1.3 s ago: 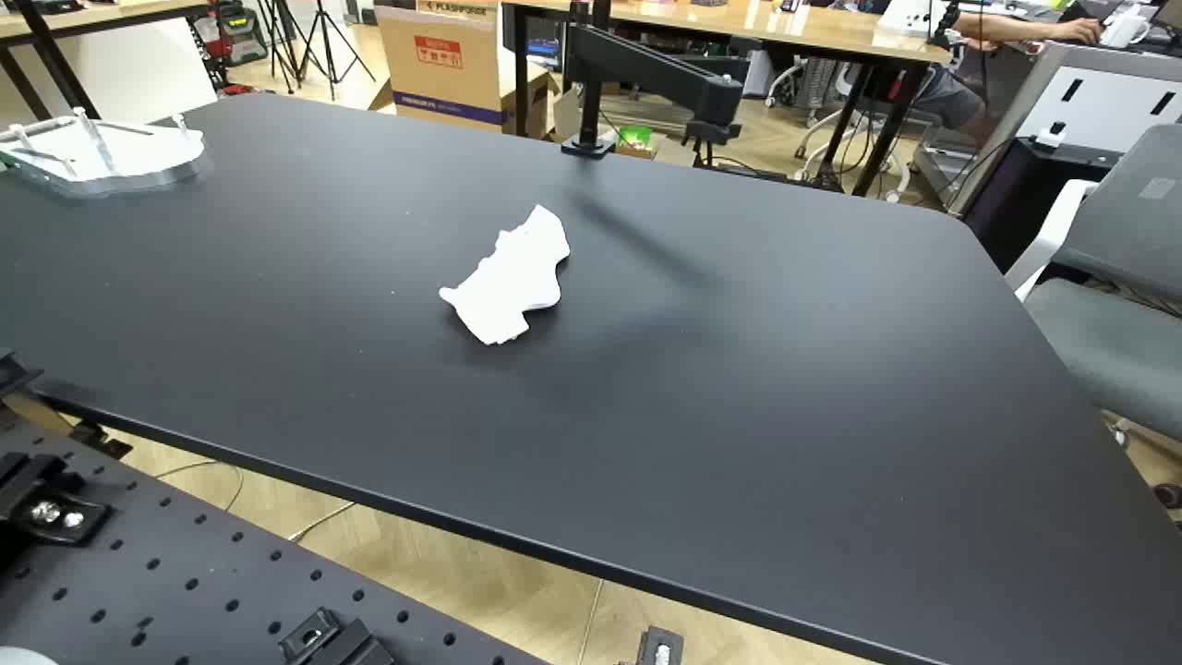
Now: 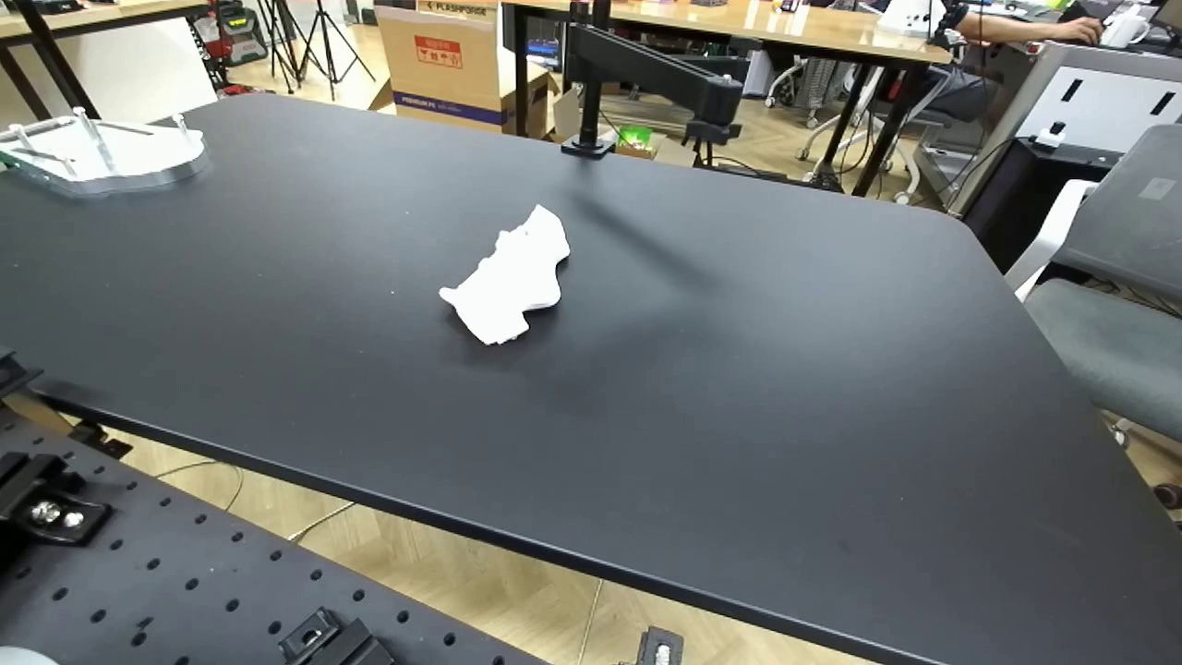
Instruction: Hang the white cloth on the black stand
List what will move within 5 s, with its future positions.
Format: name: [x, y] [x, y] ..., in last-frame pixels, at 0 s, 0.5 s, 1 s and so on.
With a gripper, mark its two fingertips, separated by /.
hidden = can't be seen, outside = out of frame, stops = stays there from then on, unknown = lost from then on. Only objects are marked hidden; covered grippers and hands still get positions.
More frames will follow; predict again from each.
black two-finger gripper: outside outside outside outside [458, 139]/[571, 146] [460, 164]/[572, 172] [464, 240]/[573, 251] [474, 276]/[576, 281] [485, 278]/[571, 283] [500, 272]/[548, 277] [506, 253]/[521, 257]

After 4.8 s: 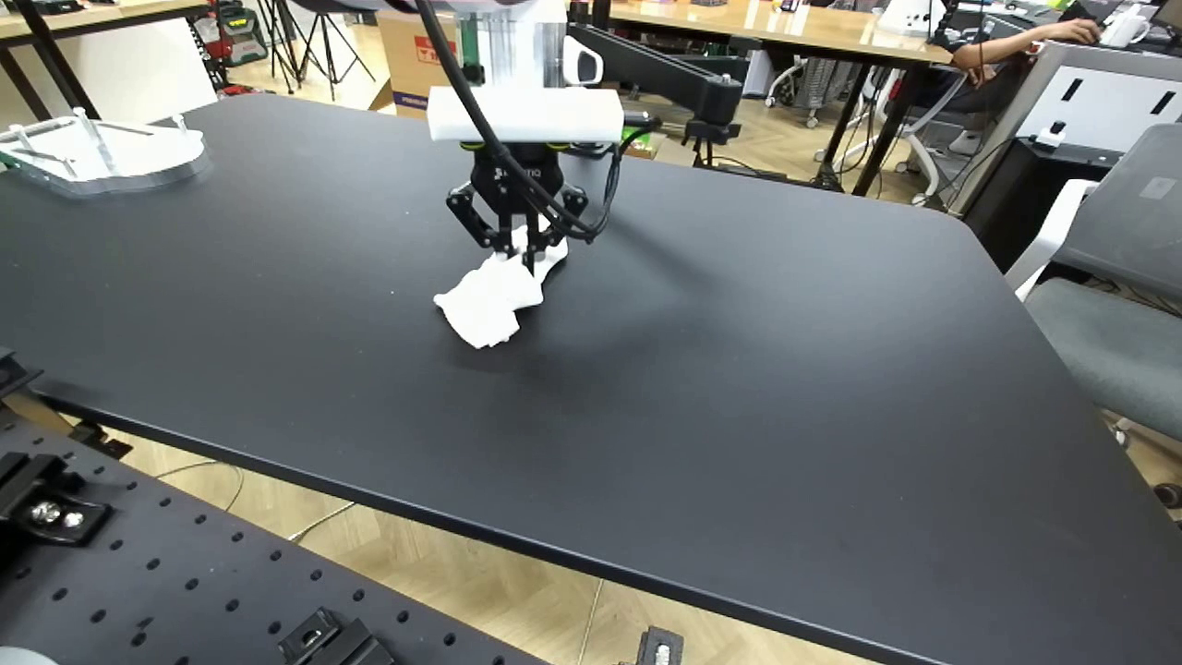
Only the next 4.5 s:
white cloth: [500, 284] [484, 238] [514, 123] [585, 30] [658, 21] [695, 46] [686, 74] [678, 100] stops
black two-finger gripper: [510, 268]/[530, 272] [510, 202]/[521, 205] [519, 126]/[532, 127] outside outside outside outside [705, 49]/[717, 53] [700, 35]/[717, 39] outside

